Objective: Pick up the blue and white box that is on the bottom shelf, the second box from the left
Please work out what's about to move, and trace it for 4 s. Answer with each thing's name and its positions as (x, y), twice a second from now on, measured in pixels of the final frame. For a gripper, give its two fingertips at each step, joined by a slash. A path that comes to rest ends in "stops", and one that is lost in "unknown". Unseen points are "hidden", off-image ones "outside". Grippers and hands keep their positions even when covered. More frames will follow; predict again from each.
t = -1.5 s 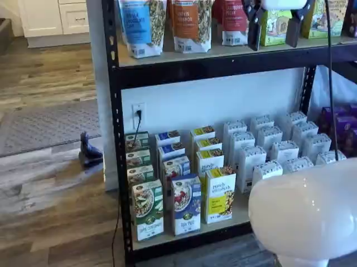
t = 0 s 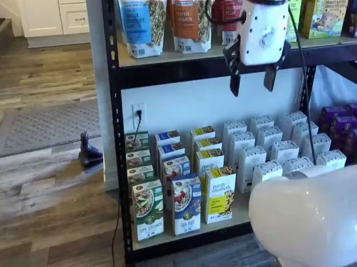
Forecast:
robot gripper: (235, 96)/(270, 91) (224, 122)/(257, 117) (211, 150)/(242, 145) (203, 177)/(233, 173) (196, 190)/(224, 185) (190, 193)/(217, 188) (185, 197)/(210, 191) (183, 192)/(208, 186) (182, 186)/(205, 180)

